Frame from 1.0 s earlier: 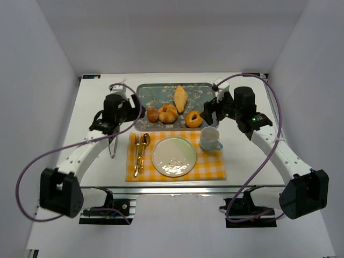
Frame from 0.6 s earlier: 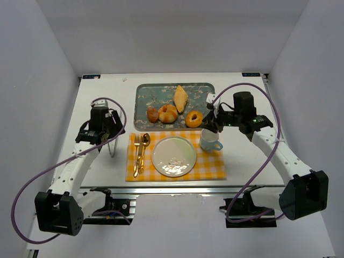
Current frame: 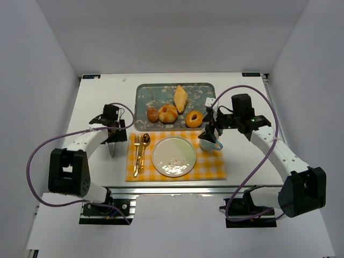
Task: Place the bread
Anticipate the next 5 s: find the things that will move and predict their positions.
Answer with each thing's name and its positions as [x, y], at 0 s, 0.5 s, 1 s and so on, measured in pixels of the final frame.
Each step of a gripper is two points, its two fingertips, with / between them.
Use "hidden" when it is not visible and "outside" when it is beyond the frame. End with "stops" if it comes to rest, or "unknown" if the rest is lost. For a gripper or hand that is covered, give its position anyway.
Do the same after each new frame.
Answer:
small brown bread roll: [153, 114] [153, 114] [153, 114] [153, 114] [153, 114] [153, 114] [152, 115] [153, 116] [159, 120] [170, 143] [171, 152]
metal tongs: [114, 133] [113, 133] [114, 133] [120, 119] [137, 122] [141, 123] [141, 124] [142, 128] [144, 133] [151, 154] [152, 152]
robot's left gripper: [105, 142]/[121, 140] [105, 142]/[118, 140] [112, 138]/[116, 137] [121, 126]/[124, 125] [136, 127]/[141, 125] [138, 128]/[144, 126] [138, 130]/[145, 128] [141, 130]/[144, 129] [143, 136]/[146, 135] [150, 160]/[153, 159] [146, 159]/[153, 158]

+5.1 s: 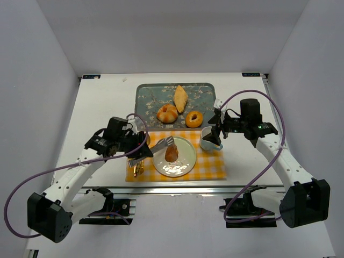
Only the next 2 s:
metal tongs: [152, 152] [154, 128] [139, 121] [112, 127] [111, 133]
robot's left gripper: [146, 156]/[153, 155] [149, 132]/[155, 132] [140, 121]/[144, 121] [107, 133]/[114, 131] [103, 141]/[116, 138]
robot's right gripper: [203, 137]/[208, 122] [203, 137]/[208, 122] [203, 139]/[208, 124] [203, 138]/[209, 123] [204, 129]/[214, 119]

